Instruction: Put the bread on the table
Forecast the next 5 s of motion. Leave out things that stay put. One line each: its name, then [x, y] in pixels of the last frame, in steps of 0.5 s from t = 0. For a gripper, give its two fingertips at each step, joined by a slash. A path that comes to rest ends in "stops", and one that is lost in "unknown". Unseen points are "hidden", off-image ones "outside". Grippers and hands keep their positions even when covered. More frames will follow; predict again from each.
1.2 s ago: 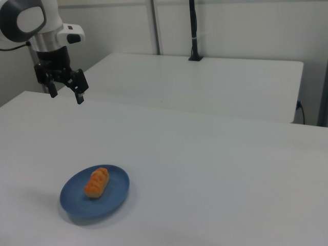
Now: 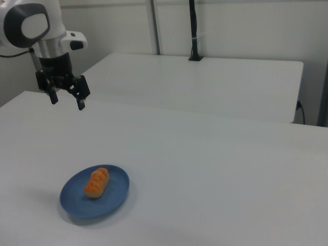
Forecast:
golden bread roll: [97, 183] [97, 183] [97, 183] [97, 183] [96, 182] [95, 180] [92, 171] [79, 144] [63, 128] [46, 111] [44, 116]
gripper: [82, 109]/[58, 104] [95, 136]/[70, 133] [101, 168]/[77, 165] [106, 188]/[82, 184] [107, 192]/[86, 189] [101, 194]/[92, 192] [97, 185]/[88, 184] [82, 149]/[73, 149] [64, 118]/[56, 117] [51, 120]/[44, 119] [40, 125]/[33, 124]

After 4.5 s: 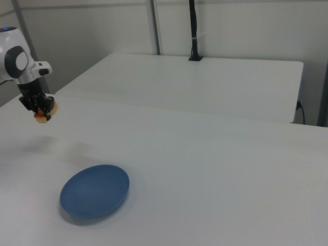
golden bread roll: [46, 111] [44, 116] [41, 120] [40, 124] [40, 126] stops
gripper: [51, 120]/[43, 119] [40, 125]/[33, 124] [41, 132]/[34, 130] [45, 132]/[34, 130] [46, 131]/[32, 129] [48, 114]/[30, 111] [55, 95]/[38, 89] [61, 95]/[46, 87] [65, 102]/[50, 92] [84, 99]/[61, 95] [90, 101]/[66, 98]

